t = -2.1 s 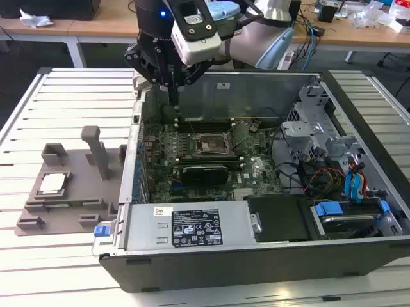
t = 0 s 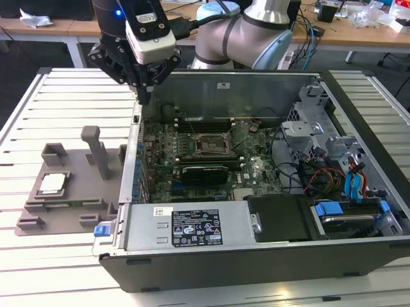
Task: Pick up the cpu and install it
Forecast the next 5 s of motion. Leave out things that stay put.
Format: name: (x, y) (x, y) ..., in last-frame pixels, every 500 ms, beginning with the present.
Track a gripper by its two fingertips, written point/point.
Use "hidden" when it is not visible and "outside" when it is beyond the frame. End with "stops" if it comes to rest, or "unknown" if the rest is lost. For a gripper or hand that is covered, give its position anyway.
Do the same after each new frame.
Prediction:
gripper: (150, 103)/(149, 103) (141, 103)/(141, 103) (135, 103)/(134, 103) (124, 104)/(124, 104) (118, 104)/(118, 104) (112, 104)/(112, 104) (104, 104)/(104, 104) (98, 104)/(97, 104) (89, 104)/(89, 104) (82, 104)/(82, 104) (75, 104)/(75, 104)

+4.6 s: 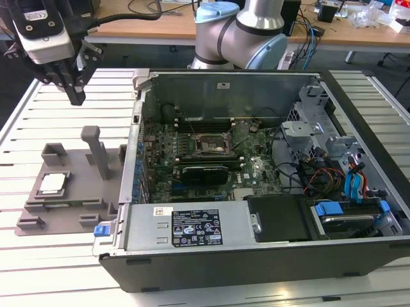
gripper: (81, 104)/(81, 104) (72, 104)/(72, 104) (66, 104)/(66, 104) (56, 104)/(56, 104) (49, 104)/(49, 104) (41, 105)/(41, 105) (35, 106)/(35, 106) (25, 107)/(24, 107) (15, 108)/(15, 108) (9, 109)/(9, 109) (5, 111)/(5, 111)

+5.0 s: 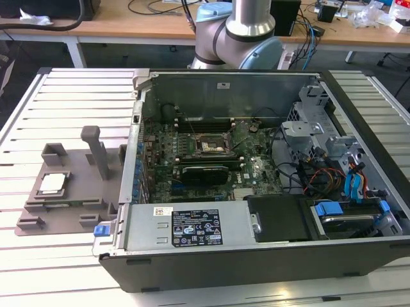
gripper: (5, 111)/(5, 111) (5, 113)/(5, 113) (5, 114)/(5, 114) (5, 114)/(5, 114) (5, 114)/(5, 114) (6, 114)/(5, 114) (11, 114)/(0, 114) (16, 116)/outside (18, 119)/outside (20, 121)/outside (20, 122)/outside

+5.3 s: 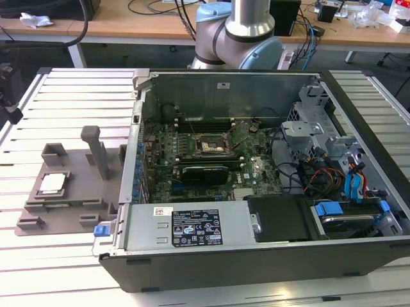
gripper: (20, 122)/outside (21, 123)/outside (22, 124)/outside (24, 128)/(2, 126) (25, 129)/(2, 128) (25, 130)/(3, 129) (26, 131)/(4, 130) (27, 132)/(5, 132) (27, 133)/(5, 132) (32, 132)/outside (32, 133)/outside

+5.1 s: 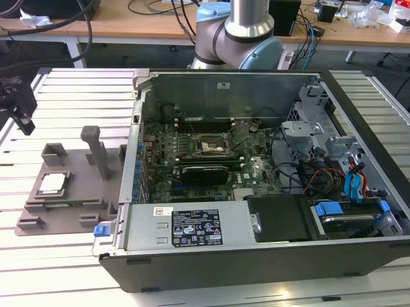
gripper: (32, 133)/outside (34, 136)/(0, 136) (35, 138)/(2, 138) (36, 139)/(3, 140) (37, 140)/(4, 141) (37, 141)/(4, 141) (37, 141)/(5, 142) (38, 142)/(5, 142) stops

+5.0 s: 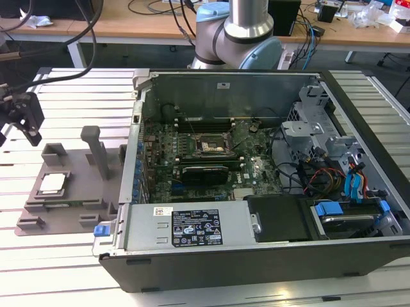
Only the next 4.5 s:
gripper: (39, 144)/(7, 144) (40, 145)/(8, 145) (40, 146)/(8, 146) (42, 148)/(10, 148) (43, 150)/(11, 150) (43, 151)/(12, 151) (44, 151)/(13, 152) (45, 152)/(13, 153) (45, 154)/(15, 154) (46, 155)/(16, 156)

